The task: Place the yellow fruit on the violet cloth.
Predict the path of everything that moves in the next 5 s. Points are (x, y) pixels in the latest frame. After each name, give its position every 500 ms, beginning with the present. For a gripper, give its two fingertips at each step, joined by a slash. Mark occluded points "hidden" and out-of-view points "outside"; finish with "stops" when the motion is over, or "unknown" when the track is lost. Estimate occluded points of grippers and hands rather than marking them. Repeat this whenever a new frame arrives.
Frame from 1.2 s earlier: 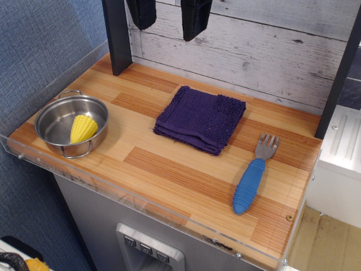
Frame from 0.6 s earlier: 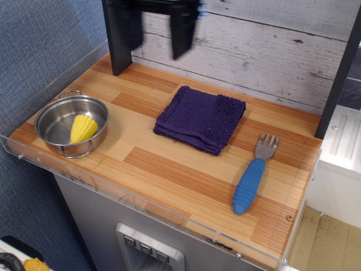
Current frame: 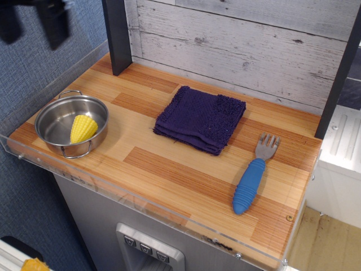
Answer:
yellow toy corn cob: (83, 129) (83, 129) (83, 129) (83, 129) (80, 130) (76, 130) (69, 99) (101, 59) (164, 60) (193, 81) (195, 99)
black robot gripper: (12, 42)/(56, 49) (12, 74)/(54, 83) (45, 99)/(85, 107) (51, 116)/(89, 125) (49, 132)/(86, 140) (54, 139)/(84, 145) (53, 112)/(76, 115) (83, 70)/(106, 75) (147, 70)/(169, 77) (177, 92)/(199, 100) (178, 109)/(201, 118)

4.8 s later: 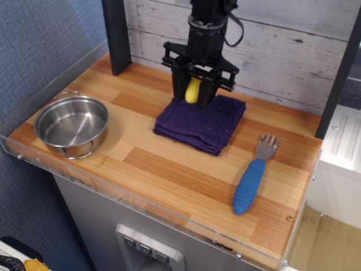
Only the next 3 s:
yellow toy corn cob: (196, 90) (193, 109) (191, 111) (189, 113) stops
black robot gripper: (179, 100)/(202, 109) (176, 118)/(199, 127) (169, 119)/(196, 129) (162, 120)/(193, 132) (154, 105)/(188, 117) (143, 67)/(180, 77) (136, 43)/(174, 53)

